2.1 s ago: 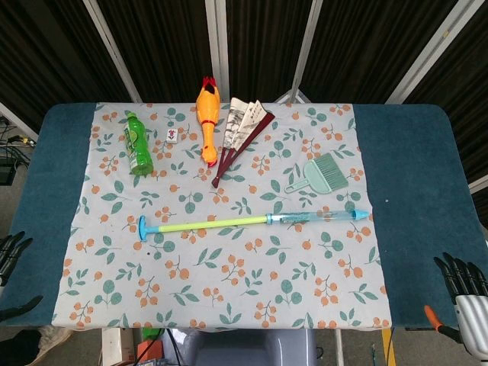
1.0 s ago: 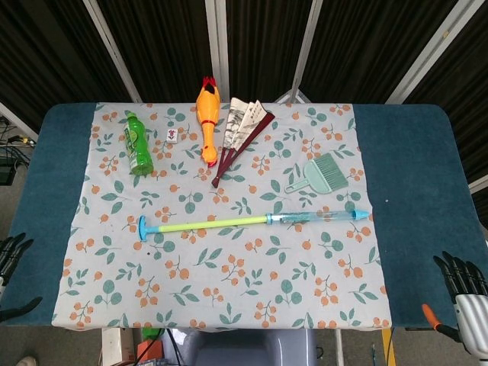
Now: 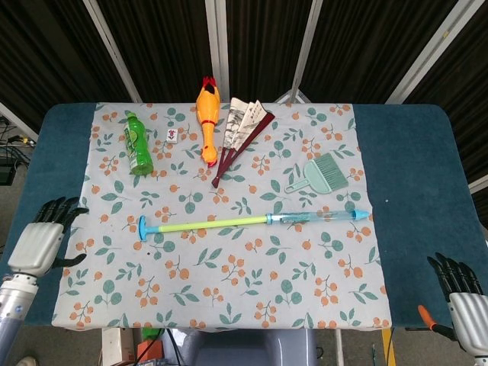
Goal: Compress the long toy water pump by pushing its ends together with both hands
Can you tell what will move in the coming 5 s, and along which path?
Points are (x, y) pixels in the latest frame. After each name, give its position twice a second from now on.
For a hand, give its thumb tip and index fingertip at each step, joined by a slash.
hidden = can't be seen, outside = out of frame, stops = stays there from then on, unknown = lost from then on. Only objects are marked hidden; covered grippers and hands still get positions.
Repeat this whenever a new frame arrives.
blue and green toy water pump: (254, 220) (254, 220) (254, 220) (254, 220) (254, 221) (254, 222) (255, 225) (254, 227) (249, 229) stops
left robot hand: (85, 255)/(88, 210) (137, 237)/(139, 214) (157, 231)/(159, 217) (159, 231)/(161, 220) (160, 233)/(161, 223) (160, 233)/(162, 224) (160, 233)/(162, 224) (158, 231)/(159, 223) (153, 231)/(156, 223) stops
right robot hand: (420, 306)/(428, 257) (419, 306)/(426, 258) (418, 307)/(426, 258) (418, 307)/(426, 258) (418, 307)/(426, 258) (416, 305)/(424, 256) (399, 291)/(405, 242) (362, 263)/(362, 216) (340, 243)/(337, 206) (342, 236)/(340, 213) (348, 237)/(346, 219)

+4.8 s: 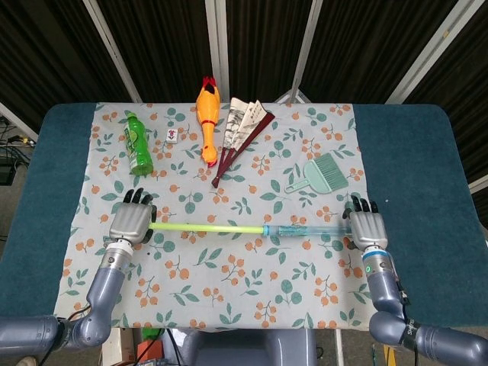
blue and green toy water pump: (246, 230) (246, 228) (245, 227) (245, 226) (246, 226) (246, 227) (247, 231) (246, 233) (246, 236) (246, 242) (247, 242)
left robot hand: (151, 230)/(153, 221) (149, 228)/(152, 220) (149, 227)/(151, 219) (149, 227)/(151, 219) (151, 228)/(154, 220) (161, 231)/(164, 222) (174, 234)/(177, 226) (184, 237)/(187, 229) (191, 241)/(193, 232) (189, 252)/(195, 220) (165, 252)/(170, 203)
right robot hand: (346, 238)/(344, 217) (352, 236)/(351, 222) (355, 236)/(354, 224) (352, 234)/(351, 222) (347, 233)/(346, 220) (338, 233)/(337, 220) (325, 237)/(323, 224) (313, 241)/(311, 228) (308, 243)/(305, 230) (310, 243)/(305, 205) (332, 252)/(329, 208)

